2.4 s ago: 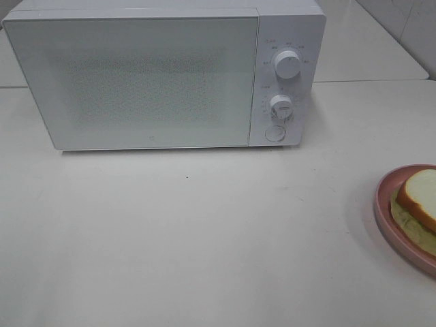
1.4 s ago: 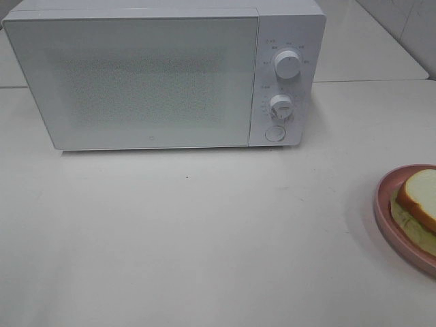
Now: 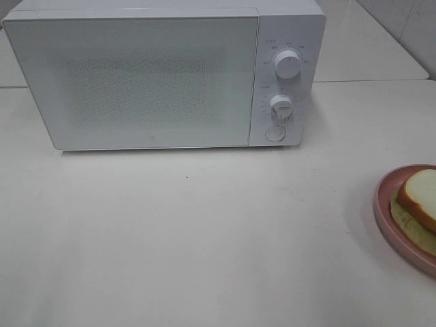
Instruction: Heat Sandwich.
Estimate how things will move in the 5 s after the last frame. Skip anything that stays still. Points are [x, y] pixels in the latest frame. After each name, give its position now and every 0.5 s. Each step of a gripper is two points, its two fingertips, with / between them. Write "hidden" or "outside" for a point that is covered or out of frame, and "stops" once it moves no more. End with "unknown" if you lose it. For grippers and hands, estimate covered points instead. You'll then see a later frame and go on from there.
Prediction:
black robot gripper: outside [393, 99]/[396, 89] [358, 90]/[361, 80] [314, 93]/[319, 86] [283, 112]/[288, 107] [274, 131]/[279, 128] [275, 133]/[280, 132] [281, 127]/[285, 130] [289, 131]/[291, 137] [289, 135]/[289, 142] [281, 138]/[282, 144]

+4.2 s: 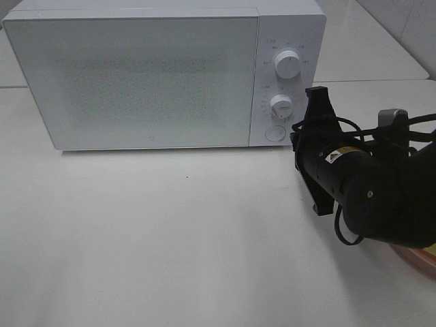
white microwave door: [138, 82] [138, 82] [138, 82] [138, 82] [138, 82] [138, 82] [138, 86] [138, 96] [99, 142] [72, 160] [72, 161]
black robot gripper: [293, 134]/[294, 140] [286, 136]/[286, 143] [279, 138]/[280, 144] [275, 135]/[276, 141] [270, 132]/[270, 137] [270, 131]/[270, 136] [270, 130]/[270, 135] [270, 129]/[270, 135] [270, 129]/[270, 135] [270, 129]/[270, 135] [275, 137]/[276, 142]

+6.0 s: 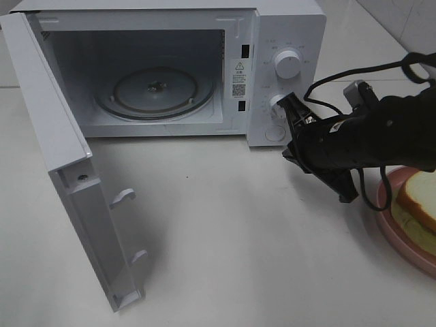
pink plate with sandwich: [417, 215] [417, 215] [417, 215] [417, 215] [417, 215] [417, 215] [415, 219] [414, 223] [420, 219] [426, 214] [431, 206]
black robot gripper: [284, 151]/[287, 156] [332, 174]/[346, 170] [375, 196]/[402, 184] [369, 213]/[410, 201] [362, 239]/[419, 222] [354, 257]/[417, 240] [363, 258]/[403, 245] [380, 252]/[390, 244] [388, 243]/[396, 236] [402, 245]/[409, 236] [415, 240]/[422, 232]

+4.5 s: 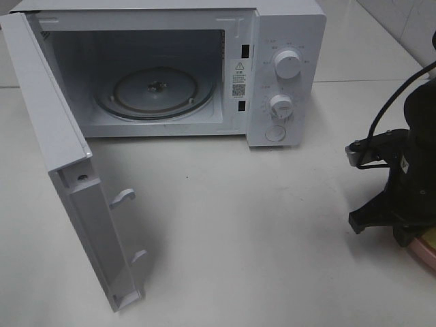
pink plate with sandwich: [426, 214] [431, 206] [431, 200] [422, 205] [404, 204] [384, 194] [359, 184] [320, 173] [294, 168] [273, 167] [255, 169]
black robot gripper: [402, 245]/[409, 236] [415, 240]/[422, 232] [415, 240]/[422, 232] [399, 252]/[407, 243] [387, 255]/[394, 245] [380, 250]/[384, 239] [368, 244]/[370, 232] [341, 232]/[343, 220] [328, 223]/[329, 211] [317, 216]/[320, 205] [308, 210]/[313, 199]

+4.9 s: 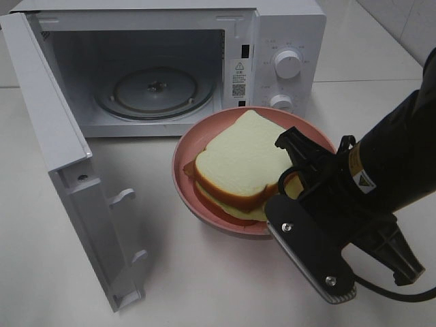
pink plate with sandwich: [255, 171] [255, 159] [244, 141] [214, 138] [193, 129] [172, 121] [161, 113] [154, 104] [155, 96] [150, 93] [151, 92]
black robot gripper: [308, 214]/[313, 203] [310, 193]/[314, 183] [300, 174]/[305, 163] [268, 166]/[272, 156] [240, 152]/[244, 143] [215, 142]/[218, 133] [199, 132]/[202, 124] [188, 123]/[190, 115] [182, 116]/[183, 108] [175, 113]/[176, 105] [174, 115]/[175, 104]

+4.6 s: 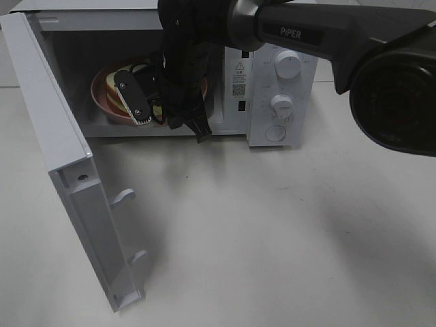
black robot gripper: [173, 113]/[174, 105] [174, 115]/[175, 104] [175, 117]/[175, 103] [181, 127]/[183, 97] [196, 131]/[196, 101] [212, 141]/[213, 109] [238, 163]/[242, 129] [267, 191]/[277, 158] [307, 225]/[317, 191] [363, 264]/[375, 227] outside

